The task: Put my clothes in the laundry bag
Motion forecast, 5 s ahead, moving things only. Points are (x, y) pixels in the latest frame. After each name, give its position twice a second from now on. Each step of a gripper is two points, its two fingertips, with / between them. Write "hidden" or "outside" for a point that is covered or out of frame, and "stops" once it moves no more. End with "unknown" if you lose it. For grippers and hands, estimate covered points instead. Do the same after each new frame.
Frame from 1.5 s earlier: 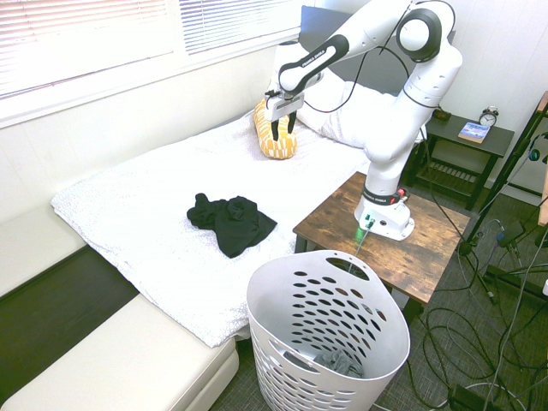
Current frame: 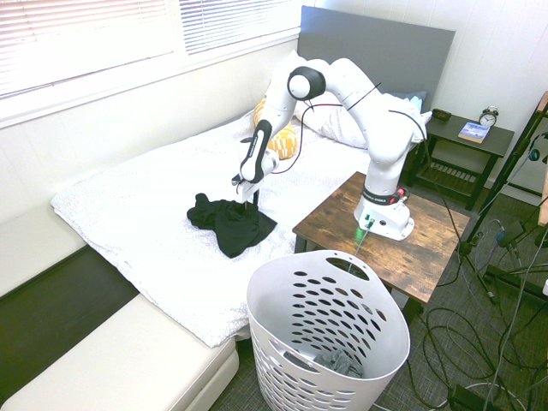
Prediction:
black garment: (233, 223) (233, 224) (233, 224) (233, 224) (234, 222) (231, 202) (260, 170) (309, 189) (346, 228) (349, 251) (347, 266)
robot gripper: (246, 215)/(255, 207) (249, 219)/(257, 212) (253, 217)/(258, 212) (255, 212)/(257, 210) (252, 204)/(254, 201) (235, 165)/(239, 162) (253, 118)/(255, 115) (317, 117)/(313, 114) (359, 175)/(354, 171) (364, 220)/(360, 216) (360, 250)/(356, 245)

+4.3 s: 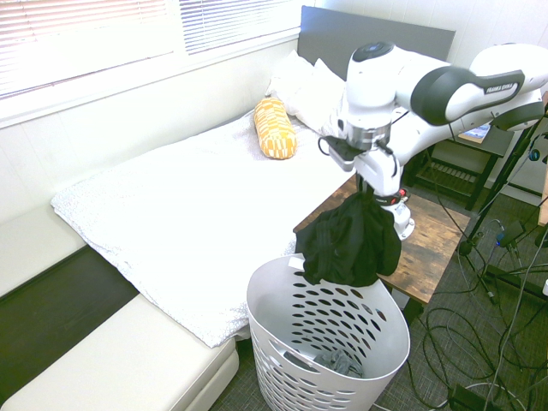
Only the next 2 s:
black garment: (350, 242) (348, 262) (346, 266) (332, 337) (324, 356)
robot gripper: (366, 201)/(361, 197) (362, 241)/(358, 237) (358, 253)/(353, 245) (357, 254)/(348, 241) (314, 213)/(313, 204)

